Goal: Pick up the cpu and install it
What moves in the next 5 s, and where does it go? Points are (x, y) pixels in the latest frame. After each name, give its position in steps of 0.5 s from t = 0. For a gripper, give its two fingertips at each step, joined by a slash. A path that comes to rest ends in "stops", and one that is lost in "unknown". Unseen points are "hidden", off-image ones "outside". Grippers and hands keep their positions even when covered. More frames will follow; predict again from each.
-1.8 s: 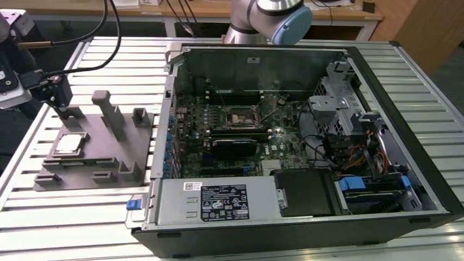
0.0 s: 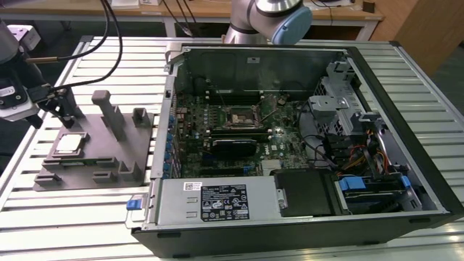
gripper: (74, 131)/(47, 132) (75, 133)/(48, 134) (77, 136)/(50, 136) (78, 138)/(52, 138) (79, 139)/(54, 140) (80, 140)/(54, 141) (81, 141)/(55, 142) (82, 143)/(56, 143) (83, 144)/(58, 145) stops

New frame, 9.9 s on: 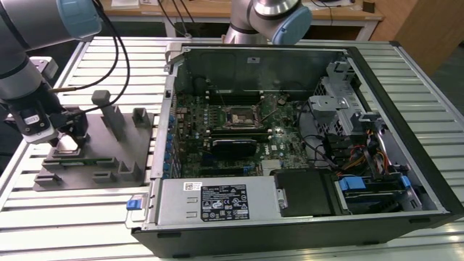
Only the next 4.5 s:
silver square CPU: (68, 143) (67, 141) (65, 140) (64, 138) (62, 137) (60, 135) (59, 134) (57, 132) (55, 129) (53, 126)
gripper: (85, 148)/(61, 149) (84, 149)/(65, 149) (84, 148)/(64, 148) (82, 146)/(62, 146) (80, 143)/(60, 144) (78, 141)/(57, 141) (76, 138)/(55, 139) (76, 138)/(55, 138) (74, 136)/(53, 136) (72, 133)/(50, 134)

